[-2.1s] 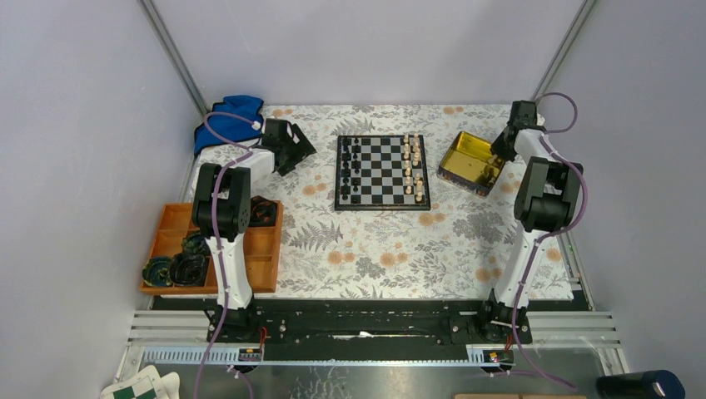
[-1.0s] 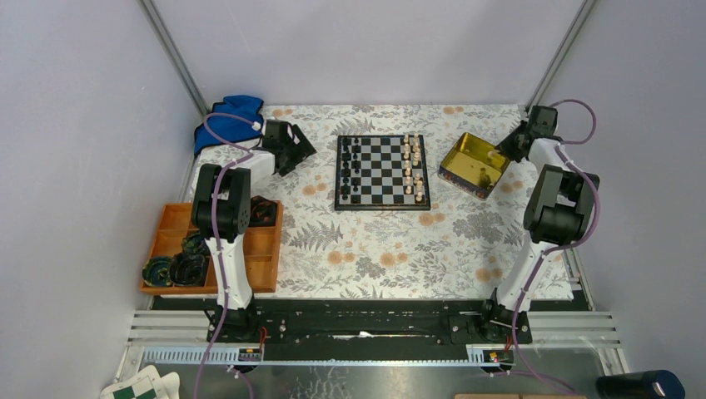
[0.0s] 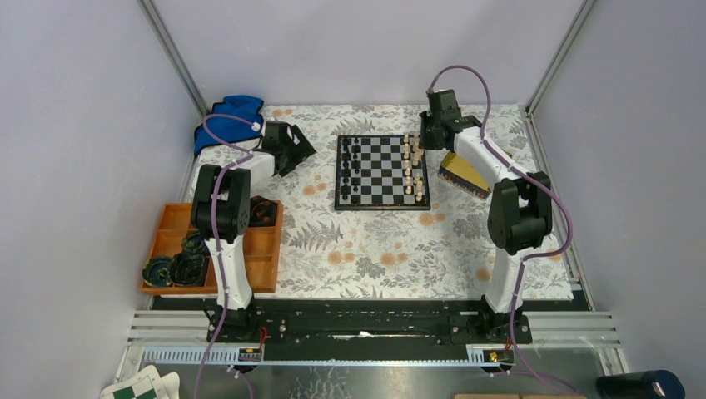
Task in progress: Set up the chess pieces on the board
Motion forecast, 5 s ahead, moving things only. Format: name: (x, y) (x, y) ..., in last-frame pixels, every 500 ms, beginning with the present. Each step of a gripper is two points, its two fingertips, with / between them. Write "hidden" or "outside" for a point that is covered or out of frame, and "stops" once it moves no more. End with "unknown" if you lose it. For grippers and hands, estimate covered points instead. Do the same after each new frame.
right gripper: (419, 148)/(424, 150) (414, 153)/(419, 155) (414, 158)/(420, 159) (414, 161)/(420, 162) (414, 162)/(420, 163) (413, 161)/(422, 162) (417, 155)/(426, 156) (433, 161)/(441, 162) (445, 170)/(454, 172) stops

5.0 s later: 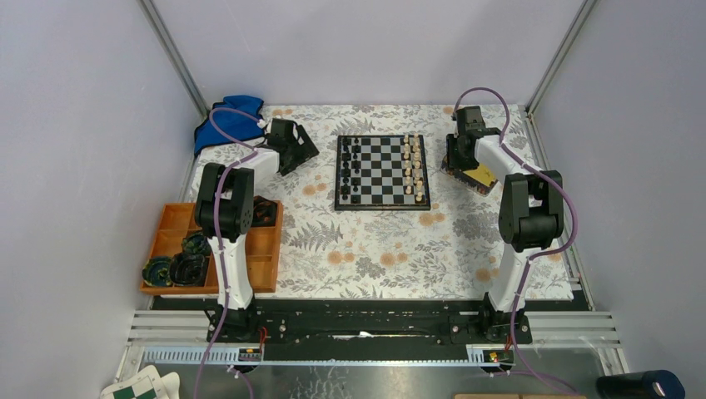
left gripper: (319, 152)/(295, 170) (319, 152)/(295, 170) (319, 152)/(295, 170) (319, 152)/(295, 170) (319, 152)/(295, 170) (319, 151)/(295, 169) (320, 150)/(296, 168) (319, 148)/(296, 166) (316, 141)/(297, 160) stops
right gripper: (448, 169)/(457, 170) (449, 166)/(458, 167) (451, 163)/(460, 164) (455, 166)/(463, 168) (459, 168)/(466, 171) (456, 164)/(463, 167) (451, 158)/(459, 161) (451, 153)/(458, 156) (454, 157)/(461, 160) (453, 161)/(461, 164) (444, 165)/(452, 167)

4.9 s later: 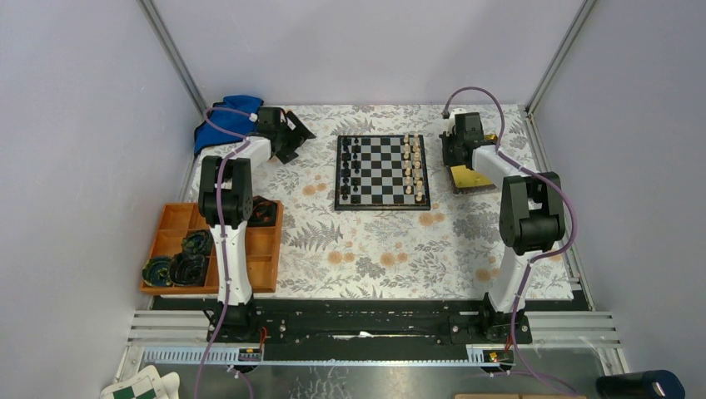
gold tin box: (477, 163) (473, 171) (472, 177) (472, 180) (472, 181) (472, 180) (470, 176) stops
right gripper: (445, 164)/(452, 166) (444, 171)/(452, 173) (443, 177)/(452, 178) (449, 174)/(458, 176) (472, 186)/(481, 189) (483, 202)/(490, 204) (484, 206)/(491, 209) (485, 201)/(492, 203) (482, 198)/(489, 201) (482, 197)/(489, 199) (491, 187)/(499, 190)

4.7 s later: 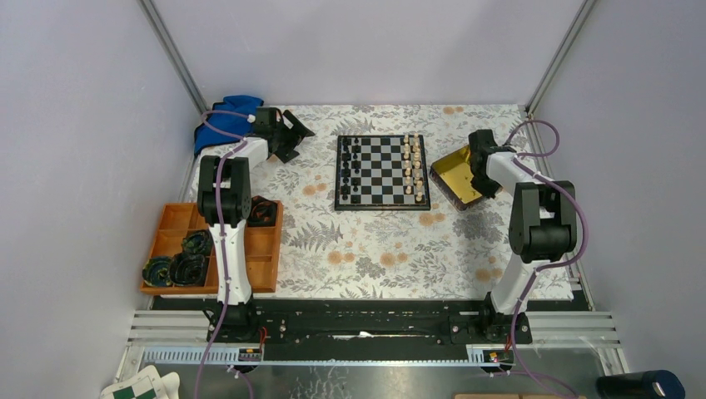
gold tin box: (464, 176) (474, 171) (472, 167) (469, 164) stops
white pawn: hidden (488, 185) (488, 180) (488, 174) (488, 172) (488, 171) (488, 171) (488, 171) (488, 171) hidden hidden
right gripper: (484, 195)/(492, 197) (497, 181)/(505, 183) (494, 174)/(502, 176) (491, 167)/(499, 169) (486, 164)/(494, 166) (480, 164)/(489, 166) (475, 164)/(483, 165) (474, 165)/(483, 166) (475, 168)/(484, 168) stops

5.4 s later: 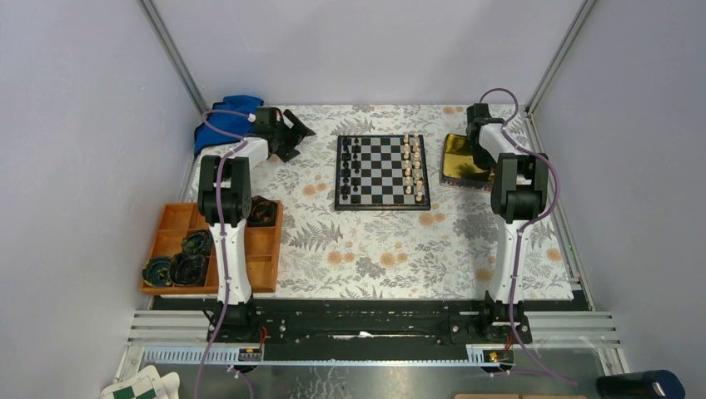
left gripper: (316, 133)/(299, 153) (316, 133)/(299, 153) (316, 134)/(299, 153) (316, 135)/(299, 155) (316, 137)/(299, 157) (316, 137)/(299, 157) (318, 138)/(301, 157) (320, 138)/(303, 158) (322, 139)/(305, 159) (324, 141)/(307, 161) (325, 147)/(307, 167)
right gripper: (480, 169)/(485, 169) (477, 164)/(483, 164) (472, 159)/(478, 159) (451, 153)/(456, 154) (409, 171)/(415, 170) (387, 182)/(393, 181) (386, 188)/(392, 187) (385, 192)/(391, 192) (384, 197)/(390, 197) (382, 197)/(388, 197) (376, 181)/(383, 181)

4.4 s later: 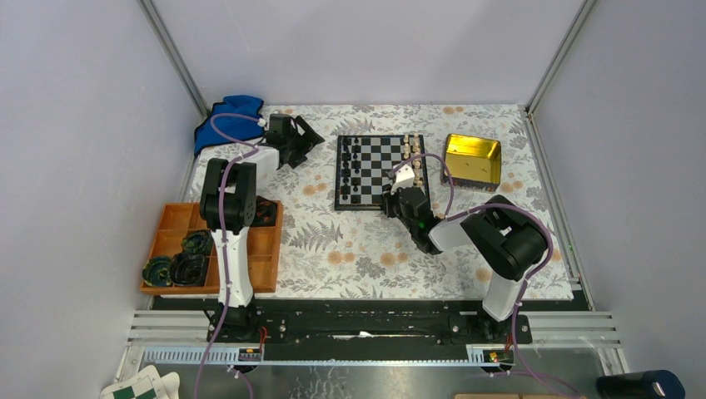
white pawn: hidden hidden (387, 199) (387, 199) (387, 199) (387, 199) (387, 200) (386, 200) (366, 233) (336, 280) (321, 305)
right gripper: (383, 201)/(389, 201) (377, 185)/(384, 185) (372, 174)/(379, 174) (374, 187)/(382, 186) (377, 196)/(386, 195) (378, 195)/(387, 194) (380, 196)/(389, 194) (381, 197)/(390, 196) stops

